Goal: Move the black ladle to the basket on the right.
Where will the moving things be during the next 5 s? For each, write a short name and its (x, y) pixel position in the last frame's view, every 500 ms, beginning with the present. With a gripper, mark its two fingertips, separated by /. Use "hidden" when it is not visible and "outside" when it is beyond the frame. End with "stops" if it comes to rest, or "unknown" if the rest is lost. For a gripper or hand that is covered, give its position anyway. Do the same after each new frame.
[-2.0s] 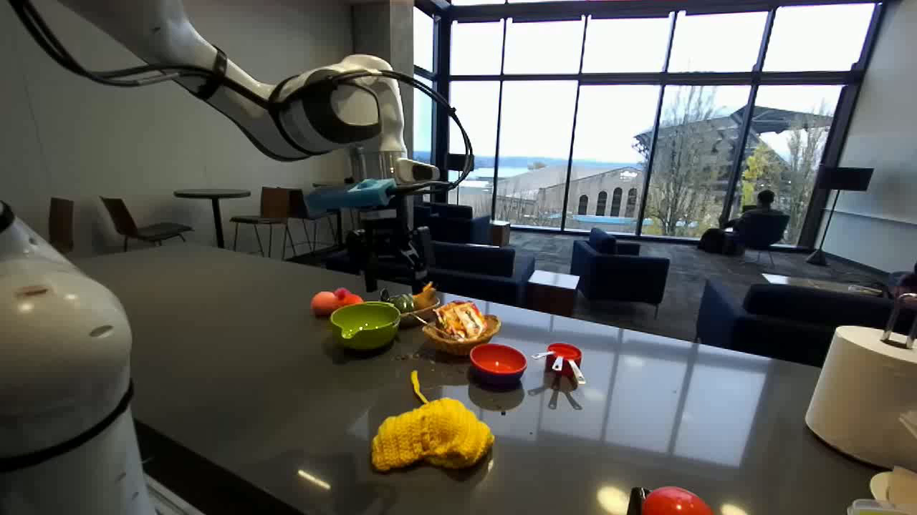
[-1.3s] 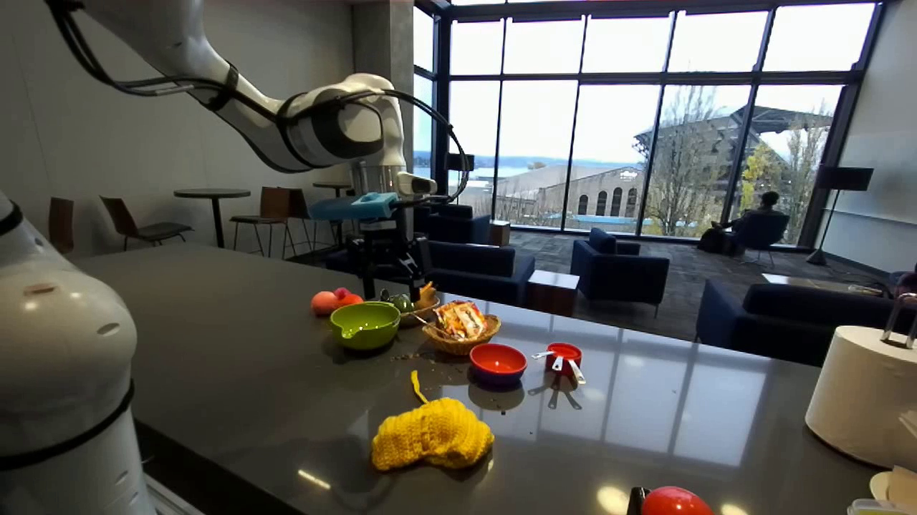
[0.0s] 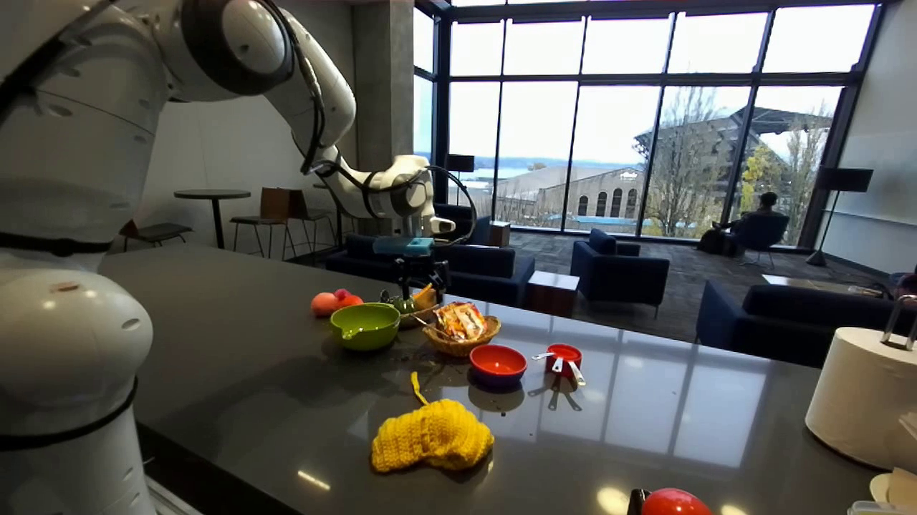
black robot gripper: (407, 300)/(438, 302) (413, 300)/(437, 302) (412, 303)/(425, 306) (415, 309)/(421, 313) (402, 305)/(411, 310) (385, 299)/(402, 305) (375, 295)/(399, 302) (368, 297)/(395, 302) (361, 299)/(391, 302) (366, 299)/(387, 301) (376, 299)/(383, 301)

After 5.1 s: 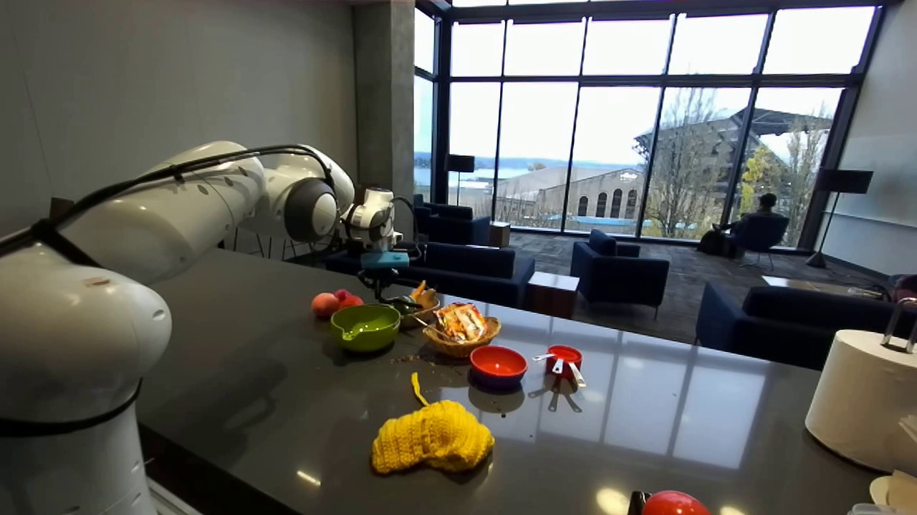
black ladle: (397, 302) (399, 293) (407, 283) (419, 274) (431, 283) (437, 299) (441, 311) (444, 317) (443, 321) (442, 327) (441, 334)
black robot gripper: (377, 299)/(383, 300) (382, 290)/(388, 291) (393, 282)/(399, 283) (410, 272)/(415, 274) (424, 283)/(429, 284) (423, 298)/(429, 300) (419, 308)/(424, 309) (420, 312)/(425, 314) (419, 316)/(426, 317) (420, 315)/(433, 316) (422, 311)/(446, 312)

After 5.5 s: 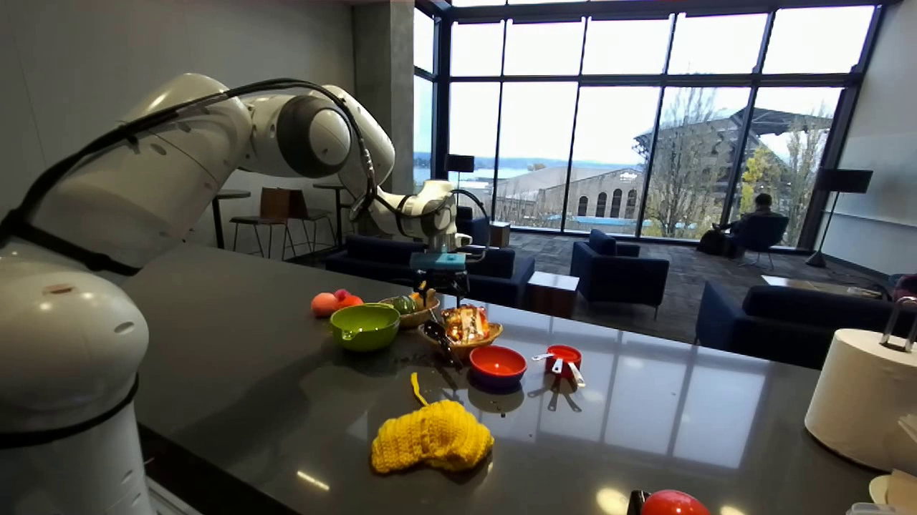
black ladle: (440, 340) (440, 340) (440, 341) (440, 343) (441, 347) (441, 351) (440, 355) (438, 358) (435, 362) (432, 364) (428, 364)
black robot gripper: (424, 306)/(460, 308) (431, 312)/(464, 316) (431, 324)/(457, 332) (432, 342)/(451, 353) (436, 348)/(455, 360) (440, 355)/(460, 368) (443, 362)/(463, 375) (445, 369)/(462, 384) (446, 377)/(462, 392) (445, 378)/(460, 393) (440, 372)/(457, 386)

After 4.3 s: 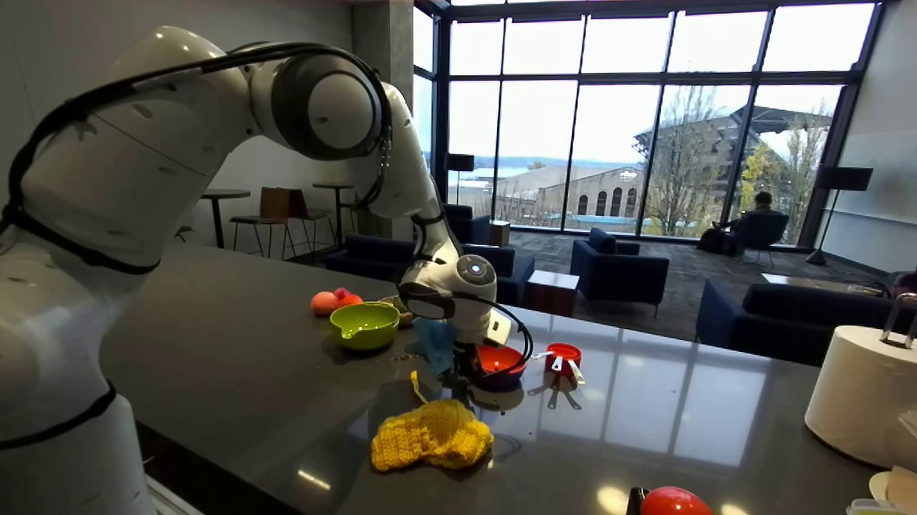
black robot gripper: (447, 381)/(461, 396) (442, 374)/(458, 389) (437, 368)/(454, 382) (432, 362)/(445, 376) (426, 357)/(435, 369) (422, 355)/(428, 365) (422, 359)/(428, 367) (422, 362)/(427, 369) (423, 365)/(427, 367) stops

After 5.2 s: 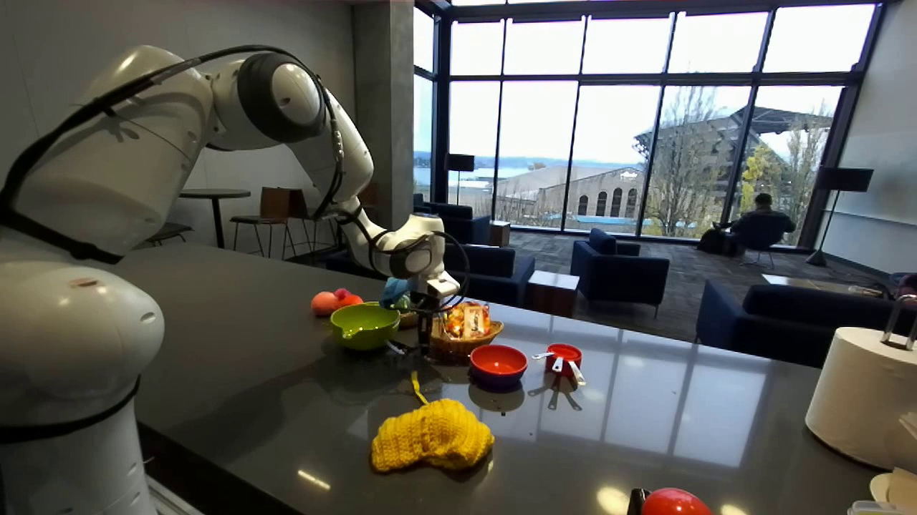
black ladle: (424, 351) (428, 330) (443, 326) (451, 324) (460, 323) (468, 326) stops
black robot gripper: (421, 352)/(426, 355) (426, 331)/(431, 334) (440, 325)/(444, 328) (448, 322)/(453, 325) (458, 321)/(464, 324) (468, 323)/(473, 326) (470, 325)/(476, 329) (471, 320)/(477, 328) (453, 306)/(461, 313) (436, 292)/(445, 299) (426, 283)/(436, 290)

